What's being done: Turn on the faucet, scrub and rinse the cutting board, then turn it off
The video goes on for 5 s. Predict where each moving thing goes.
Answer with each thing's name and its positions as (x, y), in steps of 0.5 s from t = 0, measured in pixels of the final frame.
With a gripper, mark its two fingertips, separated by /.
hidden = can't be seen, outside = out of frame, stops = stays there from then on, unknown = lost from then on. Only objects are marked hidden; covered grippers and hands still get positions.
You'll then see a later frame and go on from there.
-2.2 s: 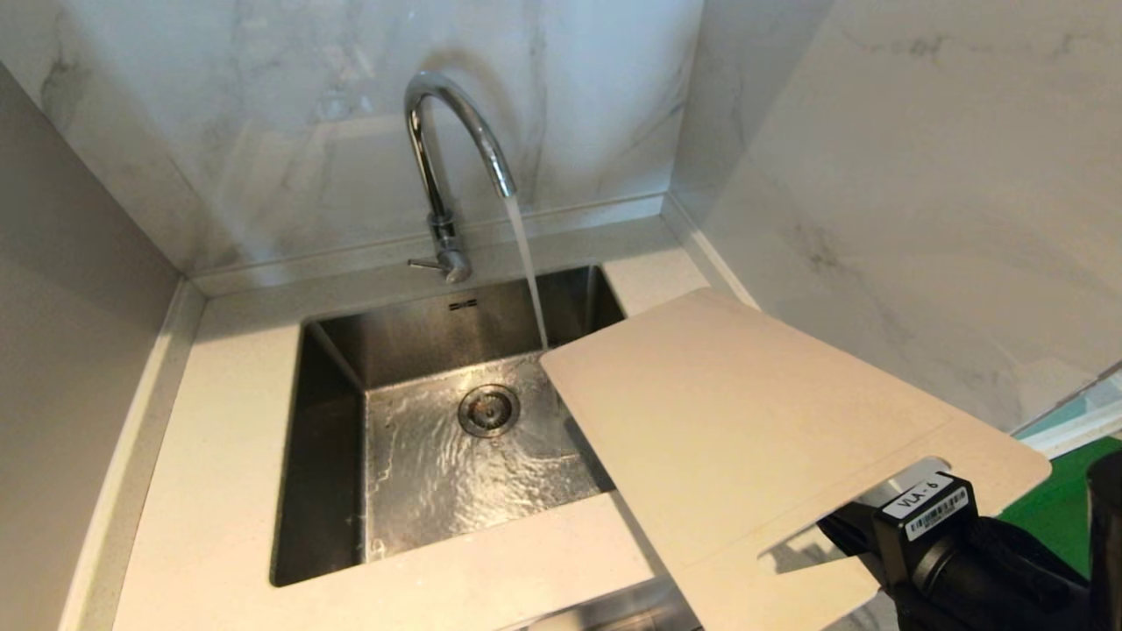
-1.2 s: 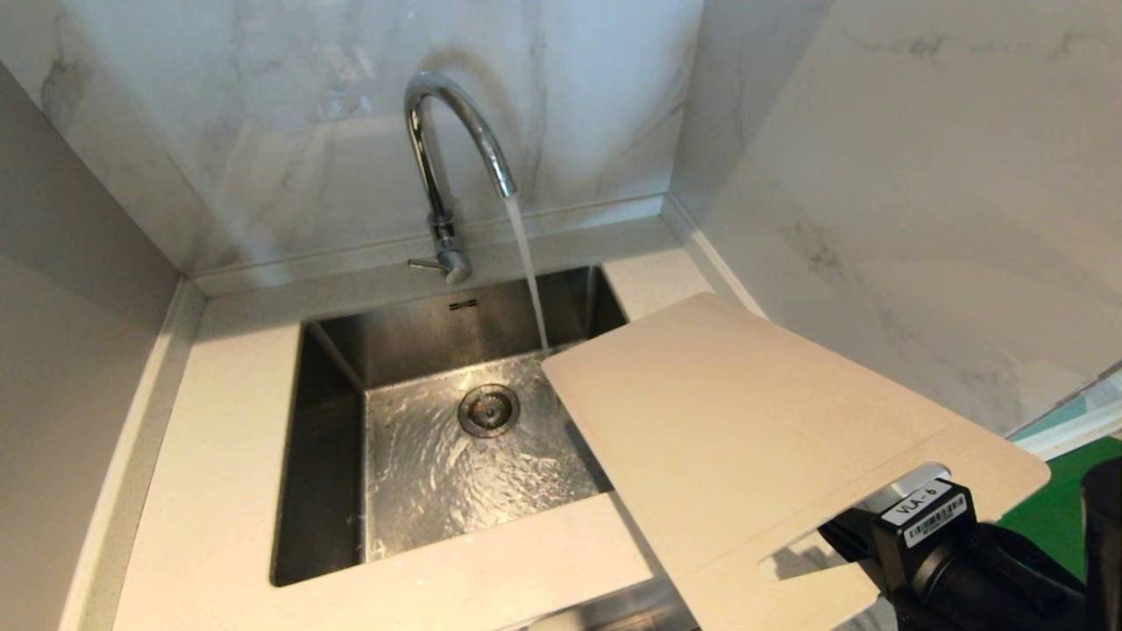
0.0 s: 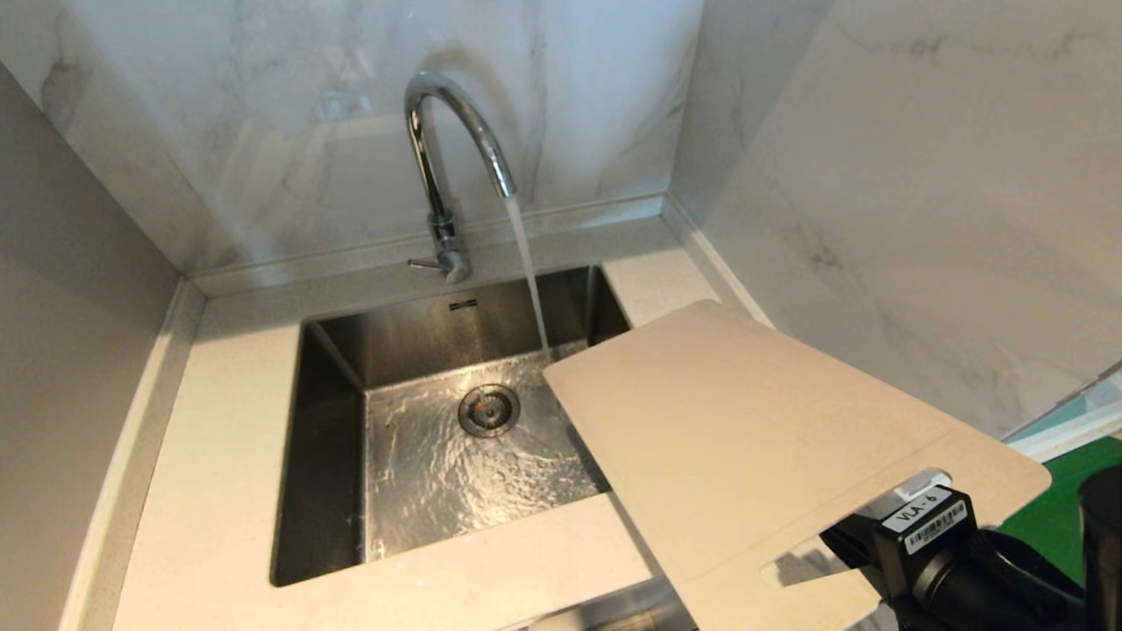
beige cutting board: (773, 466) (773, 466) (775, 468) (773, 466) (772, 465) (722, 442) (657, 415) (603, 399) (598, 388) (611, 373) (624, 354)
robot's right gripper: (828, 528)/(824, 516) (829, 529)/(825, 517) (830, 530)/(826, 518) (831, 530)/(827, 518) (829, 529)/(825, 517) (774, 484)/(769, 473) (740, 441)/(734, 432) (671, 415)/(664, 406) (670, 406)/(664, 399) (683, 392)/(677, 385) (693, 376)/(687, 369)

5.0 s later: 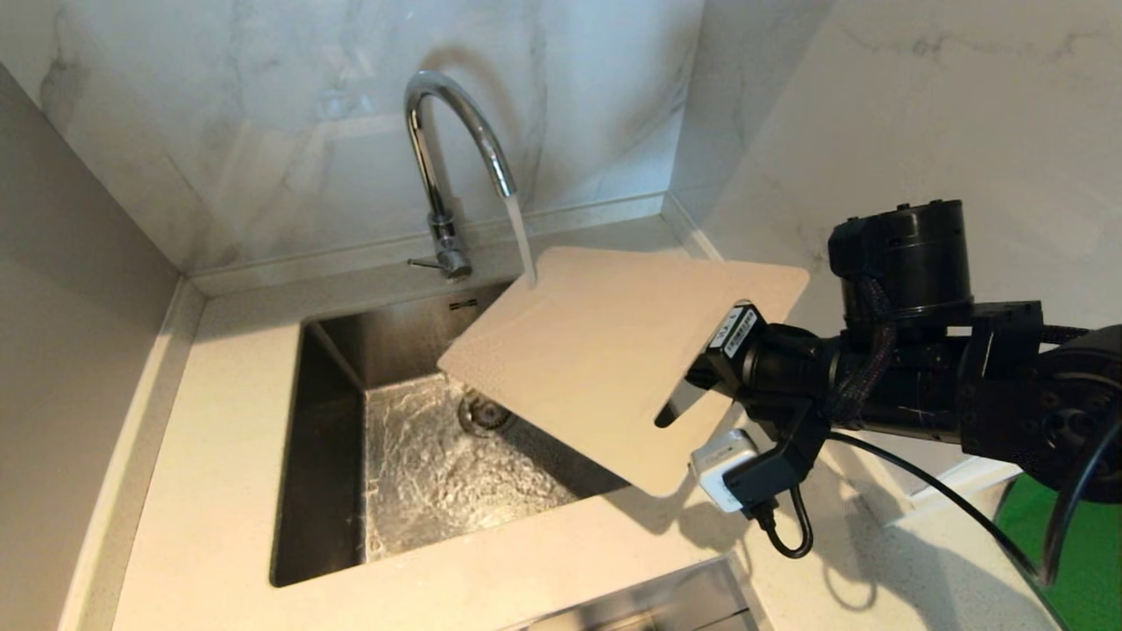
beige cutting board: (624, 354) (607, 376) (590, 399) (569, 432) (547, 487) (545, 538) (545, 542) (544, 542) (522, 552) (494, 563) (481, 555)
yellow and green sponge: hidden hidden hidden hidden hidden hidden hidden (0, 361) (117, 357) (232, 364) (309, 378)
robot's left gripper: outside outside outside outside outside outside outside outside (126, 355)/(128, 355) (239, 365)/(241, 365) (320, 388)/(322, 388)
robot's right gripper: (693, 376)/(687, 369) (700, 369)/(695, 361) (686, 412)/(680, 404) (648, 440)/(642, 433) (644, 496)/(636, 489) (650, 545)/(642, 538) (651, 547)/(643, 540) (652, 545)/(644, 538) (636, 553)/(627, 547) (620, 569)/(611, 565) (603, 559)/(594, 554)

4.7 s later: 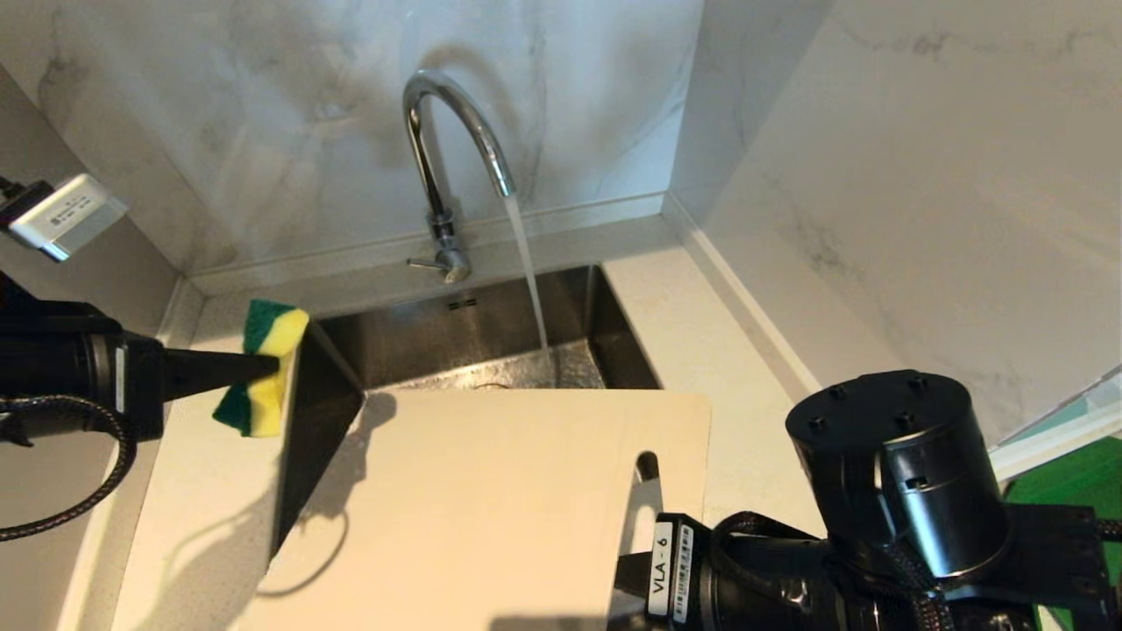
beige cutting board: (486, 566) (479, 549) stops
yellow and green sponge: (263, 368) (331, 383) (401, 389) (433, 406) (400, 417) (354, 445) (297, 436) (275, 353) (340, 327) (434, 395) (375, 400)
robot's left gripper: (265, 370)/(267, 371) (338, 394)/(340, 394) (399, 389)/(401, 389) (429, 409)/(431, 410) (395, 423)/(397, 423) (346, 447)/(348, 448) (292, 438)/(294, 438) (256, 337)/(258, 336) (353, 323)/(355, 323) (442, 404)/(444, 404) (365, 406)/(367, 406)

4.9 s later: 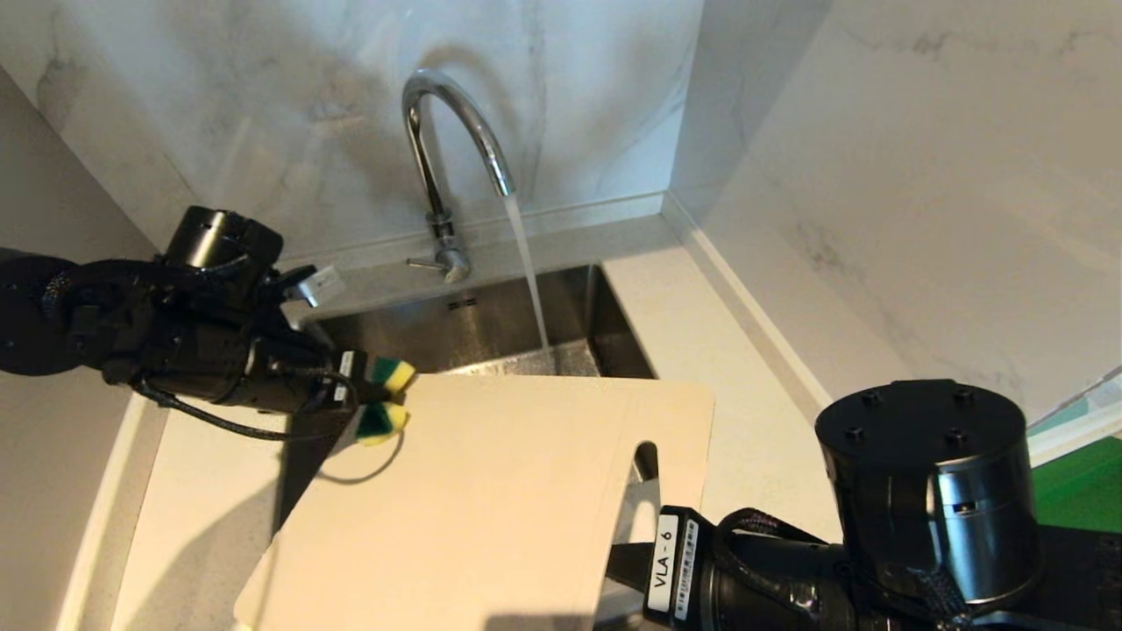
yellow and green sponge: (384, 400) (317, 401) (272, 332) (356, 452) (403, 580) (342, 572) (275, 573) (240, 505) (248, 444) (317, 536) (334, 628)
robot's left gripper: (379, 403)/(381, 403) (308, 412)/(309, 412) (269, 334)/(271, 333) (361, 431)/(362, 431) (398, 585)/(400, 586) (339, 568)/(341, 569) (271, 572)/(273, 573) (237, 514)/(239, 513) (234, 427)/(236, 427) (319, 544)/(321, 544) outside

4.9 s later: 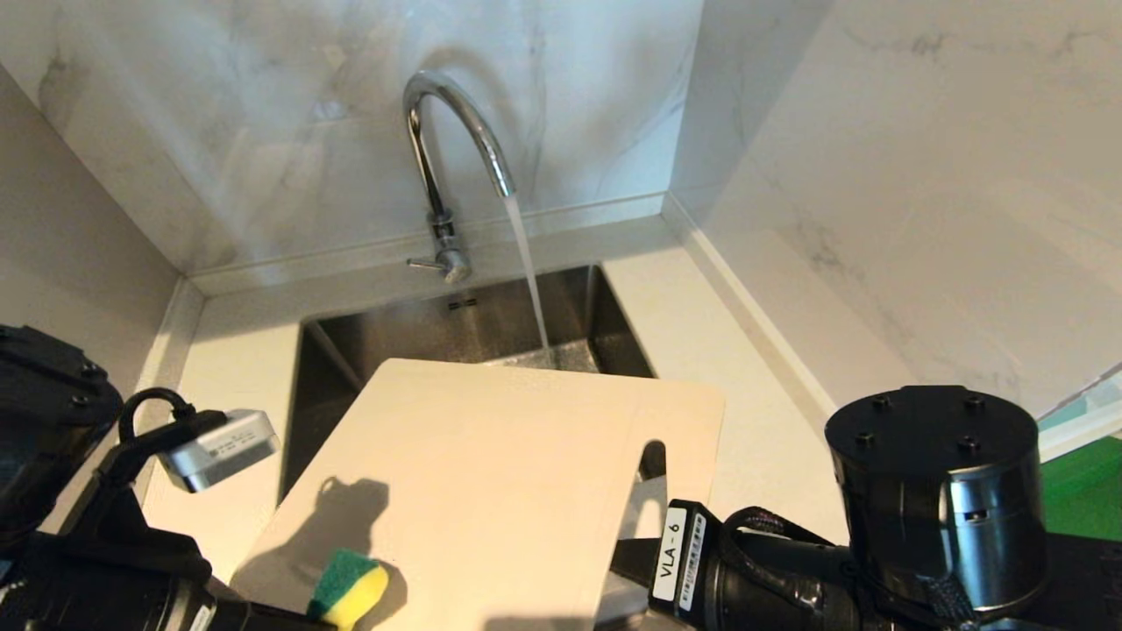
beige cutting board: (486, 540) (497, 543) (494, 536) (491, 530) (492, 530) (493, 530) (494, 529) (498, 531) (499, 531) (511, 543) (522, 553)
yellow and green sponge: (333, 627) (343, 629) hidden (240, 629) (208, 592) (170, 538) (203, 470) (332, 511) (402, 581) (370, 596) (335, 609)
robot's left gripper: outside outside outside outside (207, 609)/(209, 610) (168, 538)/(170, 538) (208, 472)/(210, 471) (333, 504)/(335, 504) (399, 596)/(402, 597) (368, 621)/(370, 621) (325, 620)/(328, 620)

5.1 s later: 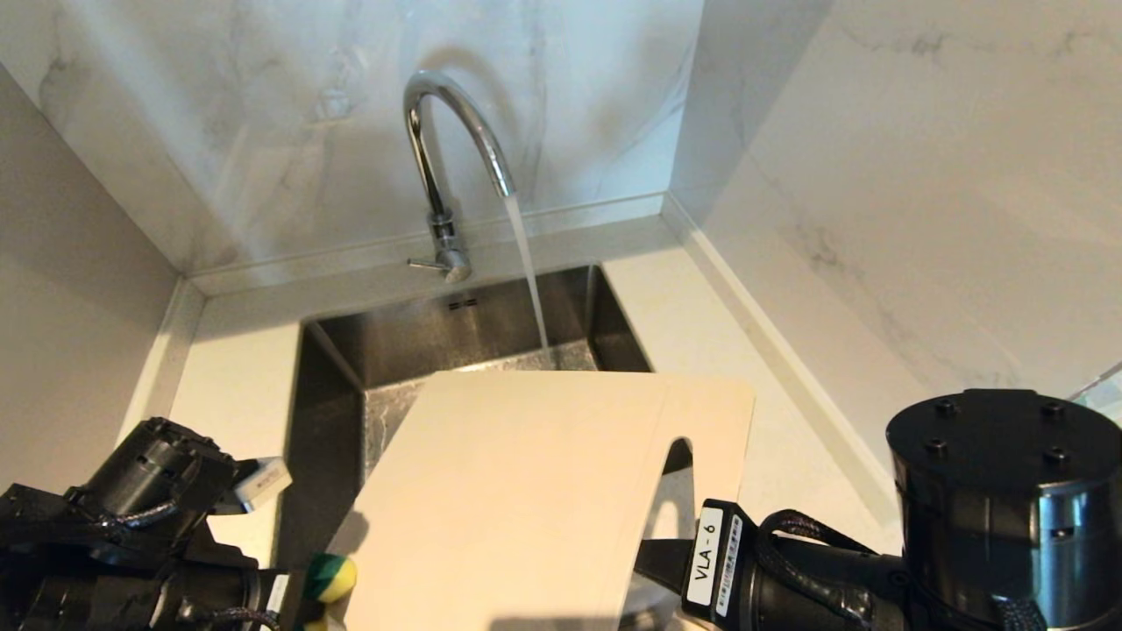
beige cutting board: (526, 550) (524, 536) (520, 529) (521, 528) (526, 528) (536, 534) (540, 536) (530, 530) (529, 525) (558, 545) (568, 557)
yellow and green sponge: (321, 608) (267, 571) (250, 438) (294, 426) (340, 496) (334, 544) (282, 559) (263, 454) (373, 447) (450, 465) (410, 494)
robot's left gripper: (310, 616)/(312, 616) (266, 577)/(268, 576) (253, 444)/(255, 443) (275, 381)/(277, 380) (355, 537)/(357, 537) (333, 545)/(335, 545) (281, 561)/(283, 561) (266, 457)/(267, 456) (368, 438)/(370, 437) (468, 467)/(470, 467) (406, 499)/(408, 498)
robot's right gripper: (622, 552)/(616, 547) (626, 550)/(620, 545) (631, 557)/(624, 552) (639, 563)/(633, 557) (641, 560)/(634, 554) (644, 558)/(637, 553) (645, 559)/(639, 554) (647, 564)/(640, 558) (650, 562)/(643, 556) (663, 573)/(657, 568) (663, 575)/(658, 571)

